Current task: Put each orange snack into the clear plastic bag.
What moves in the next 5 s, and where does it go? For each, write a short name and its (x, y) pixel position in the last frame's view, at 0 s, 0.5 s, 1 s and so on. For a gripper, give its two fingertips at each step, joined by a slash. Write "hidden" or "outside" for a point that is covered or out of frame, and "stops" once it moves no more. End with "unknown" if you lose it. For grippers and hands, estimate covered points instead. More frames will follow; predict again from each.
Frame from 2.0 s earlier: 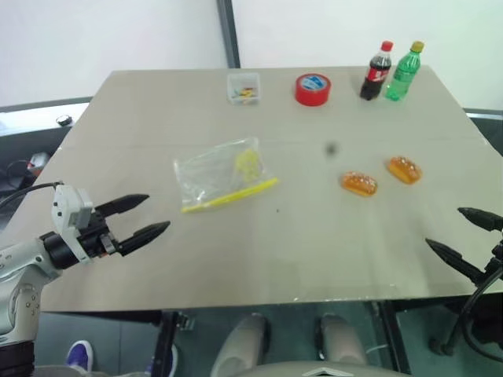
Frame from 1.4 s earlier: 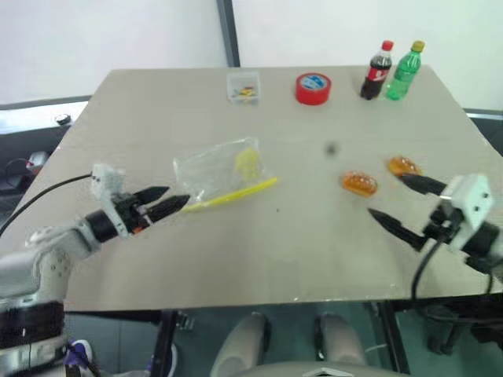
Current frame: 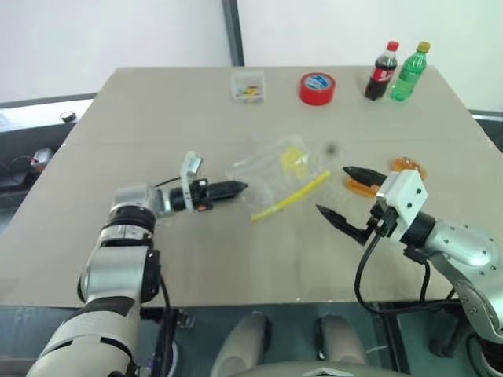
clear plastic bag with yellow zipper: (277, 177) (290, 176) (306, 173) (304, 164) (293, 158) (289, 153) (284, 150) (278, 151) (273, 152) (270, 152) (274, 158)
orange bread roll: (364, 185) (363, 185) (366, 188) (360, 183) (357, 182) (354, 180) (353, 179) (352, 180) (351, 180) (351, 180) hidden
orange bread roll: (409, 170) (408, 170) (412, 174) (405, 170) (401, 167) (398, 165) stops
left gripper: (244, 187)/(248, 185) (262, 192)/(266, 190) (278, 182)/(282, 180) (281, 166)/(283, 164) (274, 155)/(276, 153) (250, 158)/(253, 157) (240, 159)/(257, 173) (270, 160)/(284, 181) (273, 162)/(281, 173) (266, 167)/(270, 170) (240, 165)/(244, 169)
right gripper: (343, 168)/(315, 205) (341, 166)/(313, 202) (345, 168)/(315, 201) (341, 178)/(318, 208) (326, 164)/(311, 193) (322, 143)/(315, 158) (312, 130)/(310, 135) (301, 136)/(299, 141) (296, 138)/(293, 143) (295, 141)/(292, 146) (315, 165)/(310, 169)

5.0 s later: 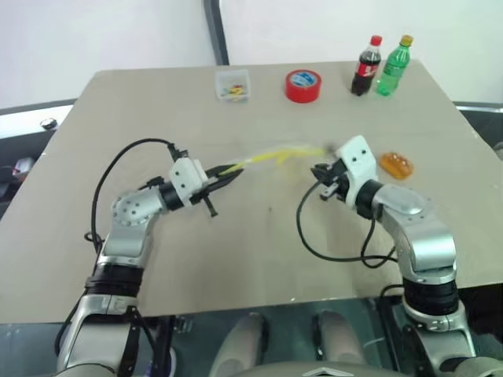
clear plastic bag with yellow zipper: (274, 158) (268, 161) (268, 163) (268, 165) (268, 166) (268, 166) (267, 166) (265, 163) stops
orange bread roll: hidden (351, 180) (351, 180) (351, 180) (351, 180) (351, 180) (354, 180) (353, 179) (353, 179) (343, 175) (311, 170)
left gripper: (240, 165)/(244, 169) (242, 167)/(245, 172) (244, 172)/(247, 176) (245, 175)/(248, 179) (248, 176)/(251, 180) (250, 176)/(253, 181) (252, 179)/(255, 183) (250, 175)/(253, 179) stops
right gripper: (315, 165)/(310, 169) (273, 157)/(270, 161) (265, 160)/(262, 163) (263, 162)/(260, 165) (267, 161)/(264, 164) (271, 159)/(269, 163) (294, 164)/(289, 172) (320, 168)/(311, 178) (345, 172)/(332, 185) (346, 169)/(332, 184) (316, 163)/(302, 179)

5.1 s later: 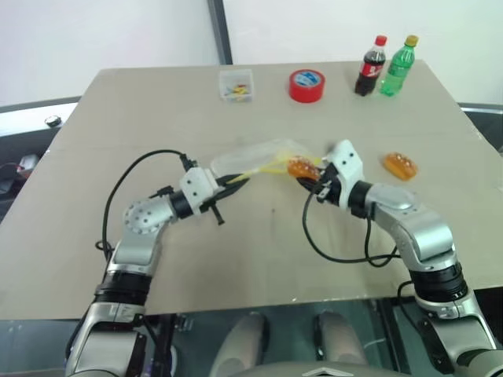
clear plastic bag with yellow zipper: (265, 159) (260, 167) (254, 176) (252, 174) (253, 169) (254, 167) (251, 169) (247, 175) (245, 180) (237, 185) (240, 179)
orange bread roll: (304, 169) (291, 175) (276, 180) (270, 177) (271, 174) (272, 173) (270, 173) (267, 174) (262, 179) (254, 184) (256, 179)
orange bread roll: (400, 166) (399, 165) (397, 165) (399, 164) (403, 162) (373, 166) (310, 177) (280, 185) (276, 186) (262, 185) (264, 179)
left gripper: (247, 174)/(250, 178) (251, 183)/(254, 187) (256, 193)/(258, 198) (254, 191)/(256, 195) (248, 184)/(251, 188) (244, 183)/(247, 186) (246, 186)/(249, 190) (251, 193)/(256, 196) (251, 198)/(254, 203) (249, 200)/(253, 203) (243, 188)/(247, 191)
right gripper: (310, 162)/(296, 178) (296, 169)/(285, 183) (281, 176)/(274, 189) (313, 168)/(304, 181) (378, 158)/(367, 171) (374, 159)/(361, 171) (314, 172)/(303, 184) (286, 180)/(276, 191) (280, 179)/(271, 191) (263, 172)/(258, 199) (278, 171)/(274, 190)

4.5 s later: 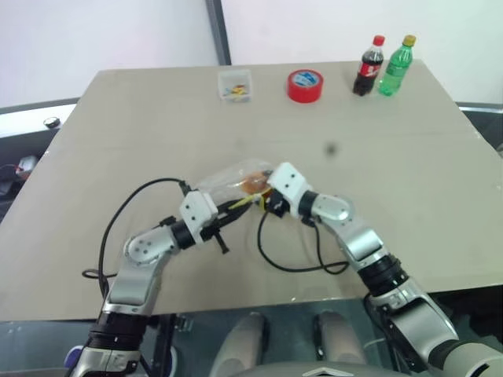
clear plastic bag with yellow zipper: (237, 185) (240, 179) (243, 173) (269, 150) (306, 128) (306, 175) stops
orange bread roll: (254, 184) (256, 179) (259, 174) (272, 157) (307, 135) (304, 175) (305, 176) (306, 177) (306, 178) (304, 177) (301, 176)
orange bread roll: (262, 185) (264, 179) (266, 174) (287, 153) (325, 131) (328, 170) hidden hidden hidden hidden (319, 174)
left gripper: (249, 200)/(253, 203) (243, 188)/(247, 191) (238, 176)/(241, 179) (249, 148)/(252, 152) (273, 120)/(277, 124) (275, 180)/(278, 184) (276, 178)/(278, 183) (277, 176)/(279, 181) (278, 176)/(280, 180) (279, 173)/(280, 178) (279, 171)/(280, 176)
right gripper: (263, 172)/(258, 199) (278, 171)/(274, 190) (293, 169)/(289, 182) (315, 137)/(313, 143) (360, 103)/(357, 111) (346, 180)/(345, 188) (323, 176)/(322, 186) (299, 171)/(298, 184) (288, 171)/(287, 180) (301, 172)/(300, 180) (314, 173)/(314, 180)

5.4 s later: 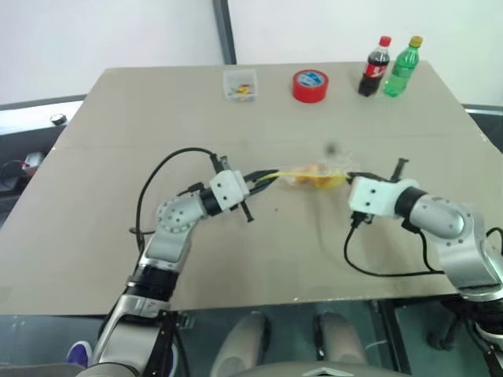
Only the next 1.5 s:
clear plastic bag with yellow zipper: (308, 174) (309, 152) (304, 163) (298, 196)
orange bread roll: (300, 176) (298, 165) (293, 165) (289, 179)
orange bread roll: (318, 174) (317, 161) (311, 161) (308, 179)
left gripper: (278, 170)/(280, 174) (270, 139)/(273, 143) (259, 159)/(263, 164) (232, 199)/(245, 229)
right gripper: (347, 173)/(346, 179) (365, 126)/(362, 134) (354, 163)/(351, 171) (374, 208)/(351, 244)

